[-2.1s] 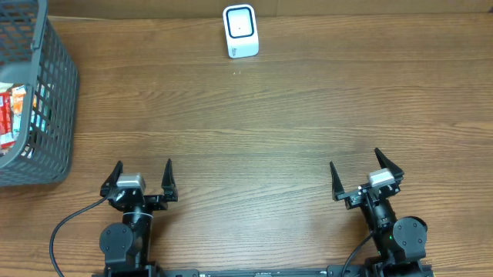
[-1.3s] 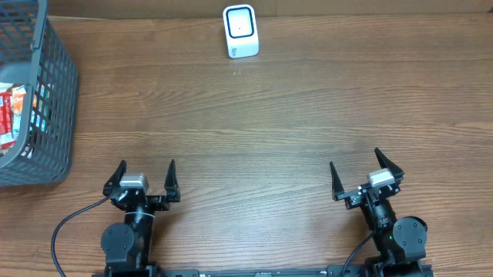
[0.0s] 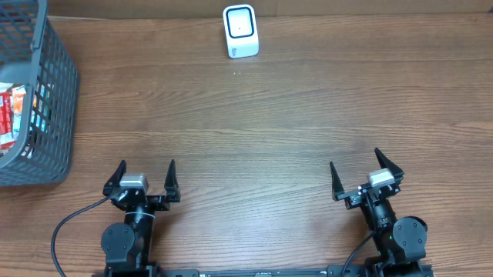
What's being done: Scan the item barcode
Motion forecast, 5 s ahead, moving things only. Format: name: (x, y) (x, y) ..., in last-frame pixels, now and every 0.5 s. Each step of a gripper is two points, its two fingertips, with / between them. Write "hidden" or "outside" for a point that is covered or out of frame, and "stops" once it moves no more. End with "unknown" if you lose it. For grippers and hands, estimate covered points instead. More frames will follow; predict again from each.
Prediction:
robot's left gripper: (128, 161)/(170, 162) (128, 161)/(170, 162) (130, 164)/(171, 165) (87, 141)/(146, 148) (61, 44)/(121, 48) outside/(9, 60) outside/(0, 90) outside/(15, 108) outside/(34, 108) (21, 126)/(54, 111) (23, 128)/(50, 116)

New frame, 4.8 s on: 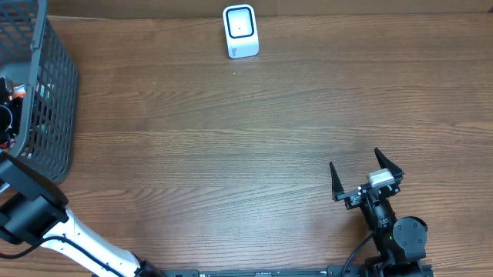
green-lidded jar: hidden hidden (39, 112) (38, 110) (36, 105) stops
teal and orange snack packet: (28, 112) (28, 110) hidden (44, 148) stops
robot's left gripper: (23, 128)/(52, 115) (26, 127)/(45, 118) (5, 113)/(24, 104) outside outside outside/(11, 66) outside/(30, 95) (19, 117)/(46, 94) (15, 115)/(43, 93) (2, 100)/(31, 78) (21, 105)/(52, 87)

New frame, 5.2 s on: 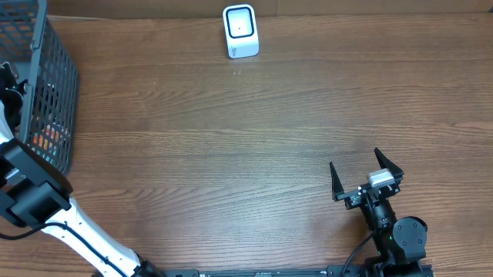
green-lidded jar: (34, 103) hidden hidden (63, 71) hidden hidden (297, 135) (296, 140) (298, 143) (295, 146) (293, 146)
robot's left gripper: (31, 112)/(57, 96) (32, 113)/(49, 103) outside (18, 68)/(43, 55) (127, 73)/(152, 67) (226, 100)/(251, 100) (280, 123)/(302, 125) (286, 134)/(305, 133) (289, 135)/(308, 131) (280, 143)/(311, 137) (276, 140)/(312, 143)

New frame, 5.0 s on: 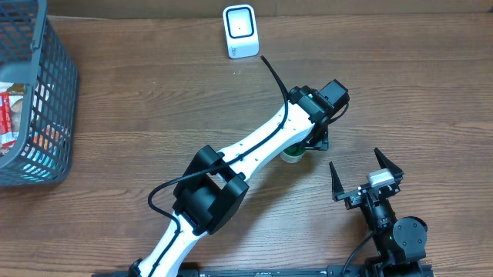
robot's left gripper: (276, 140)/(312, 143) (276, 142)/(312, 146) (278, 141)/(309, 148) (285, 136)/(309, 147) (285, 140)/(315, 147) (286, 144)/(312, 144) (287, 142)/(305, 143) (279, 138)/(313, 150) (286, 144)/(303, 144) (280, 138)/(309, 146) (274, 131)/(310, 141)

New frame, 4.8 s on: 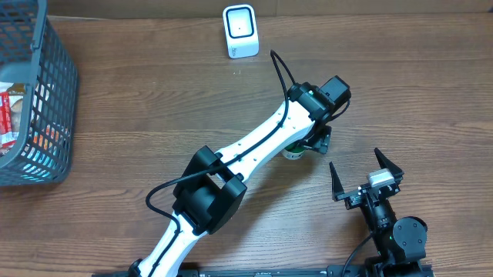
robot's left gripper: (278, 135)/(313, 144) (247, 105)/(285, 112) (211, 63)/(252, 64) (163, 45)/(205, 39) outside/(1, 43) outside/(9, 91) (3, 127)/(30, 106) (32, 146)/(53, 129) (49, 143)/(49, 142) (26, 142)/(26, 142) (27, 158)/(32, 153)

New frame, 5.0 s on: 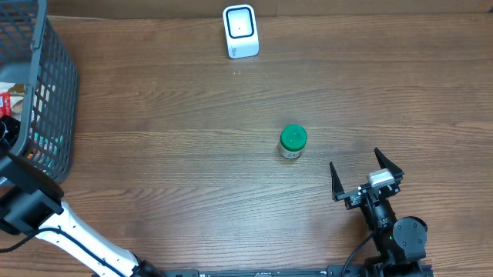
teal and orange snack packet: (39, 153) (39, 153) (37, 159) (29, 148) (4, 98) (25, 57) (102, 83) (180, 108) (243, 132) (247, 146) (248, 152)
robot's left gripper: (27, 158)/(32, 153) (17, 162)/(48, 136) (36, 168)/(68, 148) (51, 157)/(55, 155) outside (23, 34)/(27, 32) (198, 51)/(202, 50) (231, 100)/(234, 100) (243, 131)/(245, 130) (244, 140)/(246, 140) (228, 146)/(262, 137)

